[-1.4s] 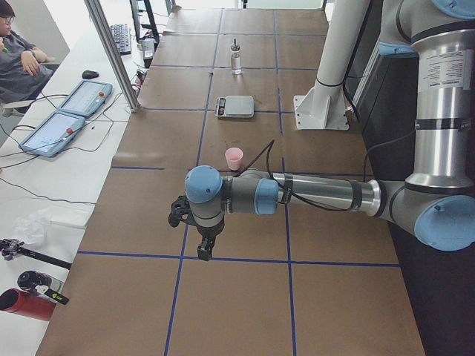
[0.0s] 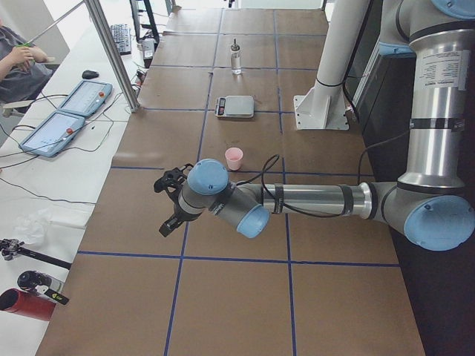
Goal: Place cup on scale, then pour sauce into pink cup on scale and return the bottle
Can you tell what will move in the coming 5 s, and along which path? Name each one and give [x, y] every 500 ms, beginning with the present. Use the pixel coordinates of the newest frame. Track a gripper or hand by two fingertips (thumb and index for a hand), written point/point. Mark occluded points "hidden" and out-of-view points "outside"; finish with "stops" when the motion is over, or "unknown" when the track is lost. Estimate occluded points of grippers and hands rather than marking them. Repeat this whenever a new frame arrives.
pink cup: [234, 158] [234, 158] [234, 158] [234, 158] [234, 158] [234, 158] [233, 152] [229, 133] [225, 113] [224, 102] [228, 100]
green-handled reacher tool: [50, 27] [60, 35] [70, 43] [79, 50] stops
hand on the left: [28, 49]/[33, 56] [44, 49]/[50, 56] [60, 50]/[66, 55] [69, 50]/[75, 55] [34, 50]/[38, 58] stops
hand on the right: [28, 59]/[25, 70] [31, 62]/[28, 72] [33, 66]/[30, 75] [36, 68]/[32, 77] stops
robot's left gripper: [169, 232]/[190, 214] [168, 212]/[190, 196] [196, 178]/[211, 160] [218, 165]/[225, 147] [222, 168]/[226, 152] [228, 167]/[231, 155] [231, 163]/[232, 159] [230, 158]/[230, 157] [222, 124]/[222, 124] [226, 100]/[226, 99] [232, 97]/[232, 97]

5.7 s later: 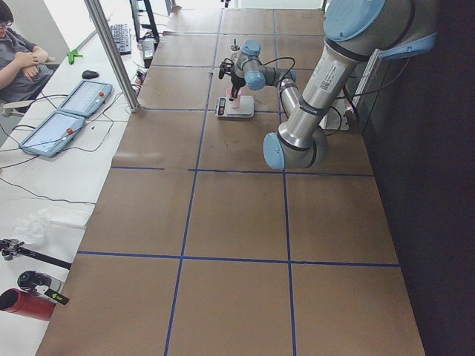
robot's left gripper: [232, 101]/[232, 98] [227, 101]/[232, 90] [204, 110]/[214, 100] [164, 154]/[180, 143] [167, 226]/[179, 204] [204, 255]/[213, 229] [209, 257]/[217, 231] stops
robot's right gripper: [228, 9]/[224, 4] [227, 9]/[224, 4] [226, 9]/[224, 4] [229, 14]/[229, 10] [239, 26]/[240, 22] [251, 40]/[250, 35] [254, 56]/[253, 50] [250, 63]/[249, 57] [247, 65]/[246, 58] [245, 66]/[243, 58] [240, 67]/[238, 59]

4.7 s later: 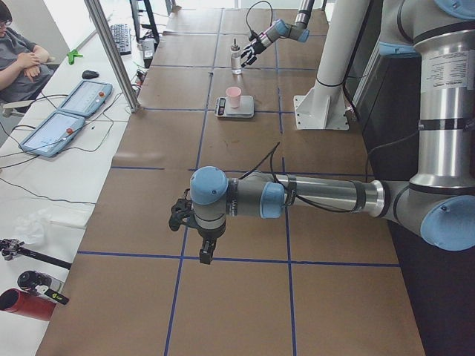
clear glass sauce bottle: [236, 59] [236, 59] [236, 59] [235, 58] [234, 56] [231, 53] [227, 53] [223, 53] [223, 55] [225, 59] [227, 61]
robot's right gripper: [242, 67]/[240, 59] [238, 66]/[237, 58] [236, 66]/[234, 57] [235, 66]/[234, 58] [233, 63]/[232, 57] [230, 58]/[228, 51] [225, 54]/[223, 46] [221, 59]/[219, 50] [221, 65]/[218, 54] [225, 70]/[221, 59] [225, 67]/[221, 57]

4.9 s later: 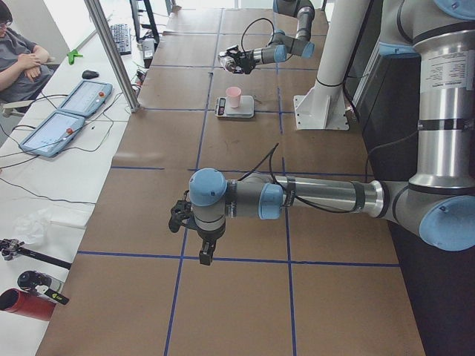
robot's right gripper: [225, 68]/[222, 57] [223, 64]/[219, 54] [220, 59]/[216, 50] [219, 59]/[216, 50] [219, 58]/[216, 49] [219, 58]/[216, 49] [219, 58]/[215, 49] [219, 58]/[215, 49] [219, 58]/[215, 49] [220, 65]/[217, 53] [224, 69]/[221, 58]

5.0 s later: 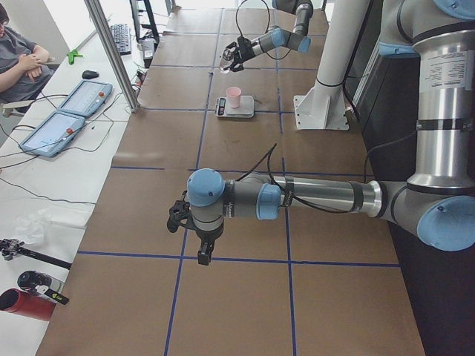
clear glass sauce bottle: [226, 60] [228, 59] [231, 59] [233, 56] [235, 54] [235, 56] [236, 57] stops
robot's right gripper: [224, 69]/[221, 58] [227, 70]/[225, 62] [230, 63]/[230, 58] [232, 59]/[232, 54] [232, 60]/[232, 54] [233, 62]/[233, 56] [234, 63]/[233, 57] [235, 64]/[234, 58] stops

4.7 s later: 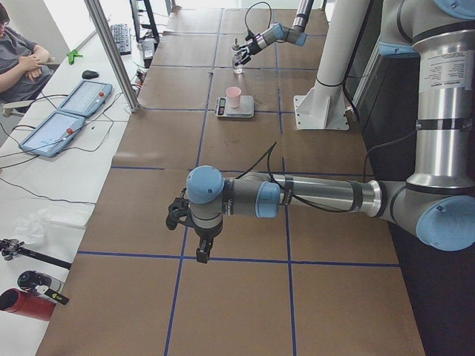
hand on the left: [35, 56]/[42, 63] [35, 57]/[42, 63] [36, 57]/[42, 64] [37, 57]/[43, 64] [38, 57]/[45, 64] [43, 61]/[49, 68] [46, 64]/[53, 71] [48, 67]/[54, 72] stops
robot's right gripper: [236, 65]/[236, 57] [238, 66]/[237, 58] [243, 69]/[242, 61] [247, 64]/[246, 56] [251, 57]/[249, 49] [244, 48]/[241, 39] [236, 22]/[233, 14] [233, 3]/outside [245, 4]/outside [251, 7]/[250, 1] [250, 7]/[250, 0]

